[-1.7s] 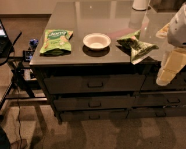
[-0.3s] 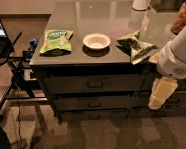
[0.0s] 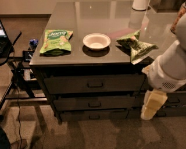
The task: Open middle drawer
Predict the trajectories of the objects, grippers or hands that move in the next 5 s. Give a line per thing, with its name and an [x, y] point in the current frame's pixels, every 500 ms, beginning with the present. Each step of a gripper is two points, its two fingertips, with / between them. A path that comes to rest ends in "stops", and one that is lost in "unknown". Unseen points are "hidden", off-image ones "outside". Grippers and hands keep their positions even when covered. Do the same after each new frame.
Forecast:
robot gripper with yellow fingers: [143, 71]/[145, 118] [138, 77]/[140, 124] [128, 87]/[127, 129] [119, 95]/[116, 133] [117, 97]/[113, 134] [116, 98]/[111, 133] [114, 100]/[108, 131] [112, 101]/[105, 131] [110, 99]/[102, 127] [109, 98]/[100, 125] [107, 98]/[97, 125]

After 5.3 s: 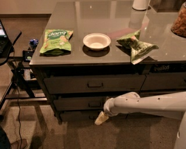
robot gripper with yellow fingers: [107, 97]/[96, 124] [107, 95]/[95, 120] [107, 94]/[95, 117] [106, 94]/[93, 117] [105, 95]/[92, 118] [106, 95]/[94, 119] [110, 95]/[100, 118] [111, 94]/[100, 118] [113, 94]/[102, 117] [114, 94]/[103, 117] [115, 94]/[103, 116]

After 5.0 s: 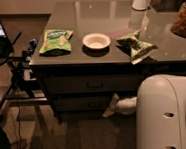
robot gripper with yellow fingers: [115, 94]/[103, 116] [115, 94]/[104, 116] [115, 94]/[104, 116] [115, 94]/[104, 116] [115, 94]/[104, 116] [115, 94]/[104, 117] [115, 94]/[104, 118] [116, 95]/[106, 119] [117, 99]/[108, 124] [122, 101]/[111, 126] [120, 98]/[109, 124]

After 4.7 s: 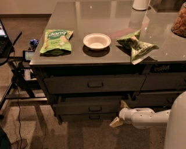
robot gripper with yellow fingers: [122, 101]/[111, 126] [120, 97]/[108, 123] [117, 96]/[106, 122] [114, 95]/[103, 120] [111, 94]/[101, 119] [110, 94]/[101, 119] [112, 95]/[103, 120] [115, 98]/[106, 122] [115, 98]/[106, 123] [113, 97]/[105, 122] [112, 97]/[104, 121]

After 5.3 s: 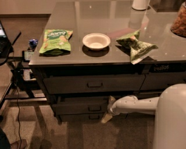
robot gripper with yellow fingers: [111, 96]/[102, 122] [111, 97]/[103, 123] [111, 98]/[103, 124] [111, 99]/[103, 126] [113, 101]/[104, 128] [116, 103]/[106, 131] [118, 105]/[108, 133] [119, 104]/[108, 131] [118, 102]/[108, 130] [117, 101]/[108, 128] [116, 100]/[109, 126]

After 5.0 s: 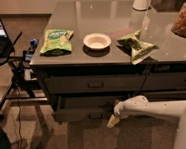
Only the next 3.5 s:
dark gray drawer with metal handle: [95, 109] [95, 109] [95, 109] [95, 112] [95, 113] [95, 115] stops
robot gripper with yellow fingers: [116, 100]/[109, 126] [116, 102]/[110, 128] [115, 103]/[110, 129] [119, 110]/[114, 137] [121, 113]/[115, 140] [121, 114]/[116, 143] [122, 116]/[117, 144] [123, 117]/[118, 146]

